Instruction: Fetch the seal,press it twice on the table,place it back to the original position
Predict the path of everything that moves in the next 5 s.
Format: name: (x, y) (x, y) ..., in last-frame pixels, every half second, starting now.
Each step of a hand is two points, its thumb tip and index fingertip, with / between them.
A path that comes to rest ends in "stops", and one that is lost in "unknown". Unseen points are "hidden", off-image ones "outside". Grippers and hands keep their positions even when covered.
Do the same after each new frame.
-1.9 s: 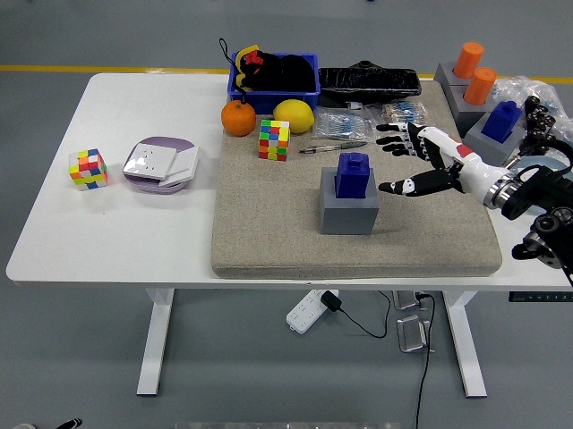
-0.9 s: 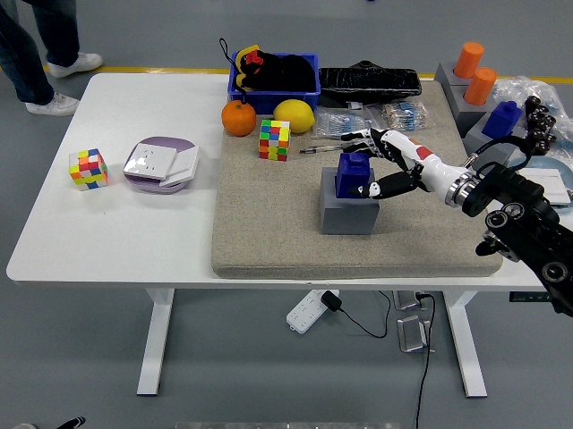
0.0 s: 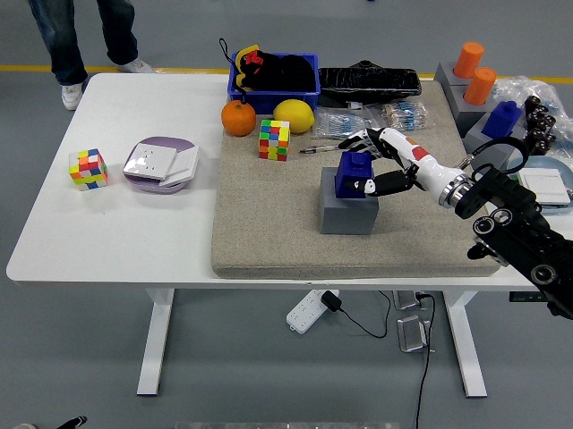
blue square seal: (354, 175) (352, 174) (390, 154) (422, 166) (434, 206) (421, 184) (383, 158) (357, 161) (350, 173) stops
right robot hand: (346, 184)/(339, 147) (345, 182)/(338, 147) (384, 162)/(379, 125) (415, 173)/(412, 137) (426, 210)/(424, 180) (414, 189)/(411, 158) (376, 164)/(373, 133) (350, 168)/(346, 139) (343, 178)/(338, 152) stops

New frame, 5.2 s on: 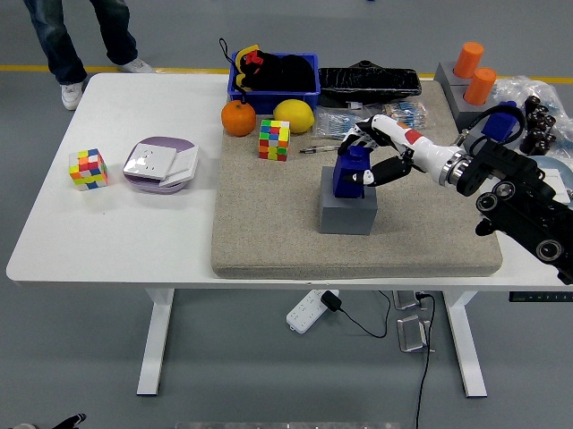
right robot hand: (344, 177)/(339, 153) (345, 182)/(340, 158) (352, 177)/(348, 156) (355, 181)/(351, 160) (350, 185)/(351, 166) (344, 186)/(346, 166) (344, 186)/(339, 160) (347, 189)/(335, 147) (352, 193)/(341, 137) (410, 171)/(420, 127) (498, 153)/(505, 129)

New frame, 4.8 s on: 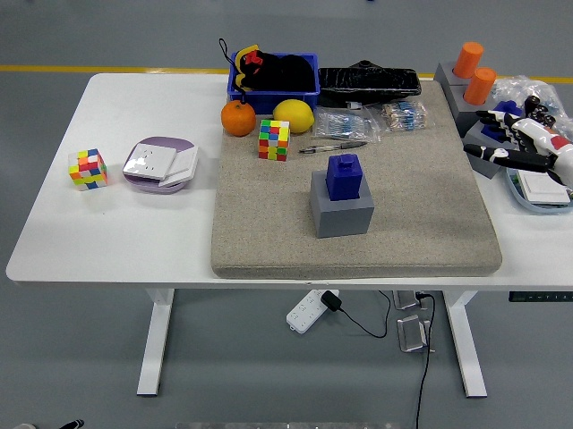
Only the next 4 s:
right robot hand: (465, 147)/(481, 120) (548, 161)/(542, 143) (541, 156)/(550, 146) (537, 159)/(553, 157) (533, 177)/(547, 177) (519, 188)/(530, 180) (515, 188)/(526, 178) (513, 190)/(524, 179) (507, 192)/(518, 181)

